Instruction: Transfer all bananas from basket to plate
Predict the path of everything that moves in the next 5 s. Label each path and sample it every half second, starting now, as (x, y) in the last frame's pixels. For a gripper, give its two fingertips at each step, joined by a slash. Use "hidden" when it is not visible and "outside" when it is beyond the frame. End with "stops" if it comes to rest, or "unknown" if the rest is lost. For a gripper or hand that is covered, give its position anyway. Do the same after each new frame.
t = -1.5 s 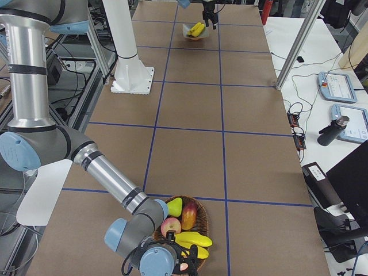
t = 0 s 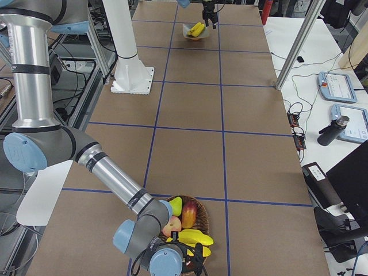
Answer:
yellow banana: (192, 248) (199, 243) (206, 238) (217, 221) (233, 191) (251, 157) (258, 123) (252, 94) (242, 74) (229, 61) (224, 55)
robot's left gripper: (207, 27)/(214, 29) (207, 27)/(214, 29) (207, 27)/(214, 29) (207, 27)/(214, 29) (209, 29)/(215, 31) (216, 34)/(222, 36) (219, 37)/(226, 39) (223, 39)/(229, 40) (225, 42)/(230, 40) (222, 45)/(226, 42) (220, 49)/(222, 44)
robot's right gripper: (176, 240)/(175, 258) (181, 241)/(180, 252) (188, 235)/(189, 246) (199, 222)/(201, 233) (214, 193)/(214, 203) (241, 148)/(241, 157) (253, 115)/(253, 122) (244, 86)/(243, 93) (228, 67)/(227, 74) (216, 54)/(215, 61) (211, 51)/(211, 57)

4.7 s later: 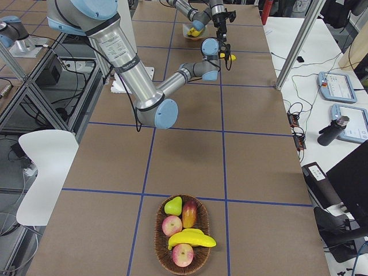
yellow banana: (224, 56) (224, 53) (223, 51) (222, 48) (221, 47) (219, 44) (216, 40) (211, 36) (206, 32) (202, 31) (200, 30)
robot's left gripper: (222, 47)/(225, 43) (219, 50)/(221, 45) (217, 51)/(219, 47) (217, 52)/(219, 48) (216, 52)/(217, 51) (216, 51)/(217, 49) (220, 38)/(222, 37) (217, 31)/(220, 31) (210, 33)/(213, 35) (206, 31)/(209, 34) (205, 30)/(207, 33)
robot's right gripper: (213, 52)/(213, 58) (211, 50)/(211, 56) (211, 47)/(211, 53) (210, 46)/(211, 52) (210, 45)/(210, 52) (206, 47)/(207, 60) (211, 60)/(211, 75) (214, 70)/(214, 85) (215, 75)/(214, 89) stops

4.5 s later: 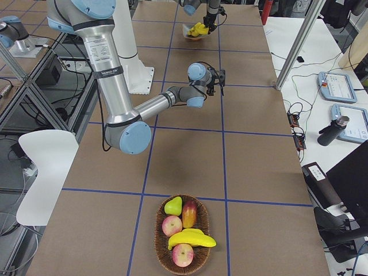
robot's left gripper: (206, 31)/(208, 34) (205, 30)/(207, 33) (203, 29)/(206, 32) (202, 28)/(205, 32) (200, 24)/(207, 32) (206, 25)/(212, 31) (212, 27)/(217, 33) (214, 28)/(218, 34) stops
robot's right gripper: (214, 76)/(214, 91) (214, 76)/(214, 91) (214, 76)/(214, 90) (214, 76)/(214, 91) (214, 76)/(214, 91) (220, 89)/(219, 104) (230, 128)/(230, 145) (226, 176)/(226, 196) (204, 204)/(204, 226) (188, 217)/(187, 239) (187, 223)/(186, 245)

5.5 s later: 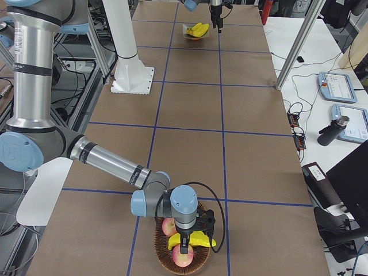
yellow banana: (192, 239) (192, 239) (192, 239) (192, 239) (194, 237) (201, 225) (220, 194) (236, 163) (228, 125) (220, 88) (214, 62)
robot's left gripper: (215, 29)/(219, 33) (215, 28)/(219, 33) (214, 27)/(219, 32) (214, 27)/(218, 31) (214, 26)/(218, 30) (214, 25)/(218, 29) (214, 26)/(218, 30) (216, 31)/(221, 35) (221, 36)/(225, 38) (219, 47)/(222, 46) (216, 50)/(218, 47)
robot's right gripper: (187, 226)/(186, 248) (187, 228)/(185, 247) (186, 228)/(184, 248) (185, 229)/(183, 248) (185, 233)/(184, 244) (192, 220)/(191, 231) (207, 202)/(207, 213) (234, 149)/(233, 158) (232, 97)/(231, 104) (216, 71)/(216, 78) (204, 55)/(204, 62)

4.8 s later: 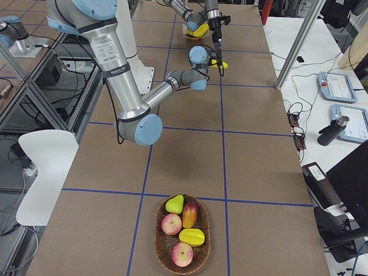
yellow banana: (215, 64) (213, 59) (210, 54) (209, 51) (209, 49) (210, 45) (210, 40) (210, 35) (211, 28) (207, 28) (204, 29)
robot's left gripper: (217, 49)/(220, 47) (214, 50)/(215, 45) (210, 52)/(210, 46) (208, 53)/(209, 48) (208, 53)/(208, 50) (207, 53)/(208, 50) (213, 49)/(214, 46) (213, 39)/(215, 37) (215, 31)/(218, 30) (213, 25)/(216, 26) (206, 29)/(209, 32)
robot's right gripper: (207, 59)/(207, 66) (203, 51)/(203, 58) (200, 48)/(200, 55) (200, 45)/(200, 52) (201, 44)/(201, 51) (201, 41)/(202, 54) (202, 49)/(203, 64) (213, 68)/(213, 84) (217, 81)/(216, 97) (218, 85)/(217, 101) (220, 89)/(219, 105)

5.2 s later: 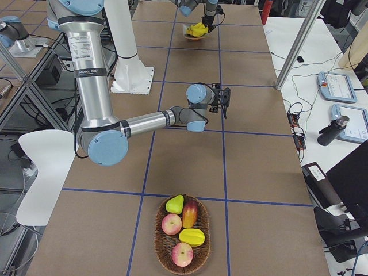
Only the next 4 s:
robot's left gripper: (206, 30)/(208, 33) (207, 28)/(209, 31) (206, 28)/(209, 31) (205, 25)/(211, 31) (208, 21)/(215, 28) (216, 14)/(220, 21) (220, 4)/(220, 10) (223, 2)/(222, 7) (224, 2)/(222, 7)
robot's right gripper: (221, 91)/(219, 107) (221, 91)/(220, 107) (221, 91)/(219, 107) (220, 92)/(218, 108) (224, 95)/(223, 112) (235, 114)/(235, 131) (241, 135)/(243, 152) (237, 145)/(237, 163) (230, 153)/(232, 171)

